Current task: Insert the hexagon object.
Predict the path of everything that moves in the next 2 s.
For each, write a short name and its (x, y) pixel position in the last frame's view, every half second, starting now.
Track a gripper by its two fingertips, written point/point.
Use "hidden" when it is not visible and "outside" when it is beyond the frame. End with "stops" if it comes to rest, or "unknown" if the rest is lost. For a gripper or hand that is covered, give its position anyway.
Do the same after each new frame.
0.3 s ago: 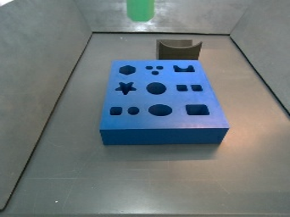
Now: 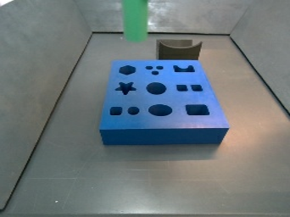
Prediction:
green hexagonal peg: (135, 10) (128, 34) (129, 47) (126, 49) (125, 50)
robot gripper: outside (115, 29)/(138, 34) (117, 41)/(137, 46) (115, 43)/(135, 48) (115, 44)/(133, 50)

